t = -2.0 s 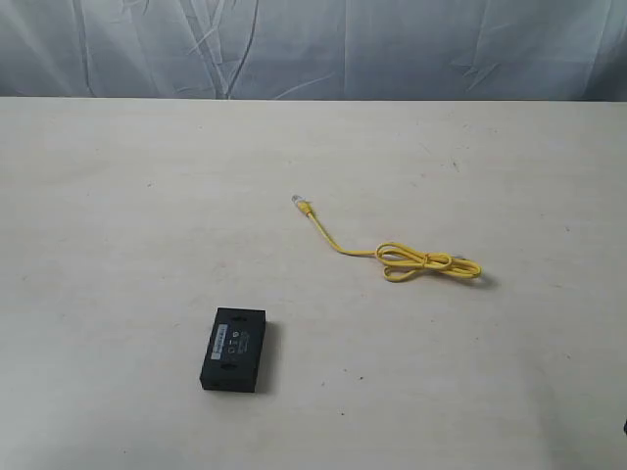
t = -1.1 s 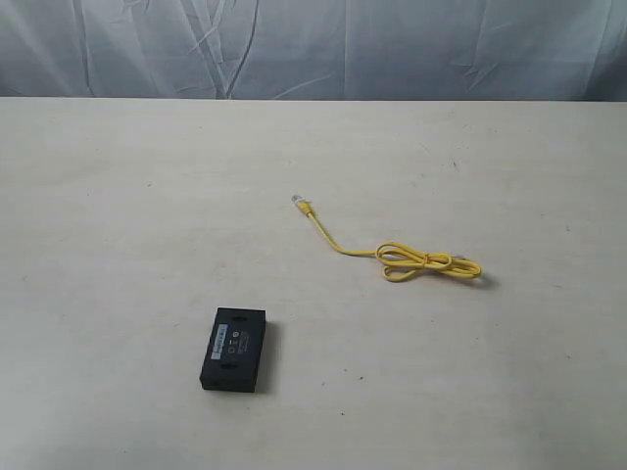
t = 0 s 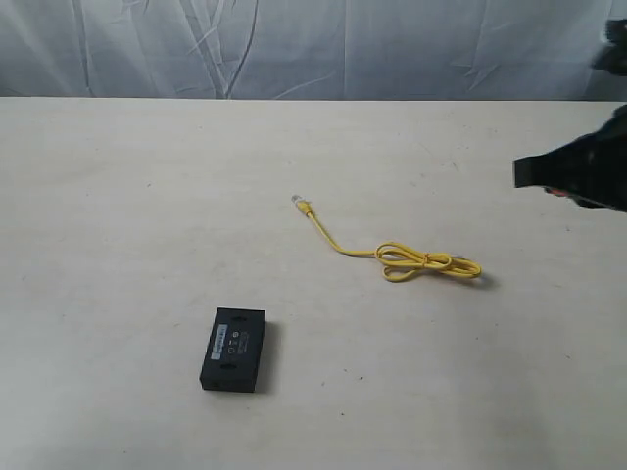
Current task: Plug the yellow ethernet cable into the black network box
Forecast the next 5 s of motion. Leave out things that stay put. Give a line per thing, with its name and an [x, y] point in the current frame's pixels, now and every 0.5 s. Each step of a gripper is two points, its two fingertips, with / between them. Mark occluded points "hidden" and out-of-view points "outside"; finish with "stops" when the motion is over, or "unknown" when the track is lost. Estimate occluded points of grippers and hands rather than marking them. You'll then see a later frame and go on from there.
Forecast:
yellow ethernet cable: [404, 255] [404, 255] [405, 254] [407, 253] [416, 249] [430, 249] [427, 282] [423, 315] [451, 298] [471, 287] [471, 285]
robot's left gripper: outside outside outside outside outside outside outside outside outside [142, 358]/[143, 359] [220, 406]/[221, 406]
robot's right gripper: [540, 187]/[540, 187] [355, 202]/[355, 202] [303, 210]/[325, 201] [306, 228]/[327, 218] [317, 226]/[319, 225] [338, 236]/[340, 235] [355, 295]/[356, 293] [332, 345]/[333, 343] [331, 325]/[332, 323] [382, 282]/[384, 281] [381, 278]/[382, 276]

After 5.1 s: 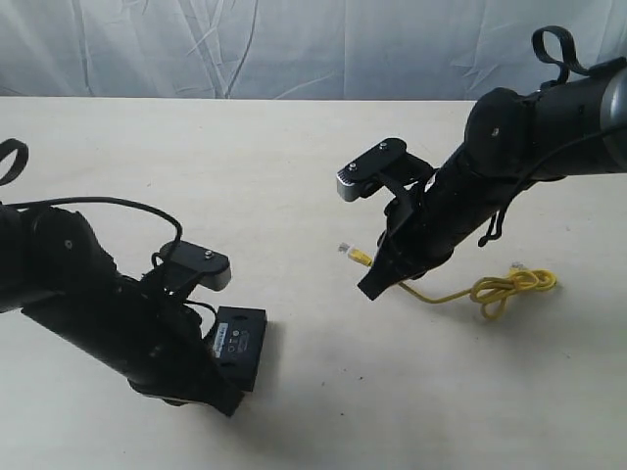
yellow ethernet cable: [470, 285] [462, 298] [445, 314] [428, 330] [418, 340] stops
black network box: [234, 349] [256, 318] stops
robot's left gripper: [221, 403]/[221, 403] [236, 337]/[237, 337] [197, 264]/[197, 264] [224, 305]/[224, 305] [229, 314]/[230, 314] stops
robot's right gripper: [381, 276]/[382, 274] [370, 297]/[371, 295] [335, 366]/[336, 364] [314, 367]/[315, 365] [316, 362]/[317, 359] [312, 370]/[313, 368] [316, 354]/[317, 352] stops

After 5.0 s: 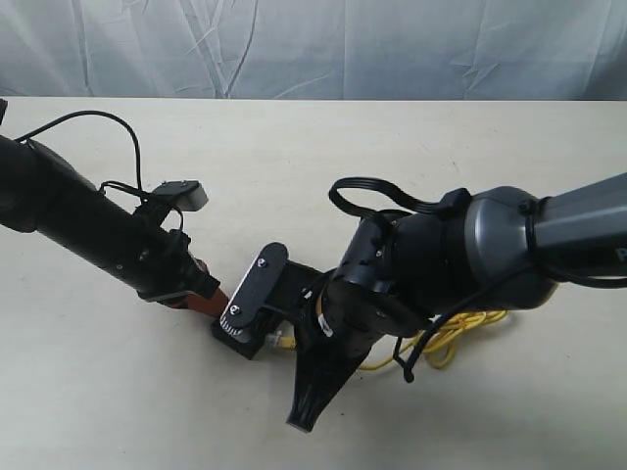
robot's left gripper: [231, 313]/[231, 313] [231, 313]/[231, 313] [231, 313]/[231, 313] [232, 316]/[232, 316] [229, 311]/[230, 311] [183, 245]/[183, 245] [4, 94]/[4, 95] outside stops
robot's right gripper: [316, 357]/[317, 354] [314, 363]/[315, 361] [312, 355]/[313, 353] [312, 350]/[313, 348] [302, 344]/[304, 340] [316, 304]/[329, 292] [529, 202]/[529, 202] outside outside outside outside

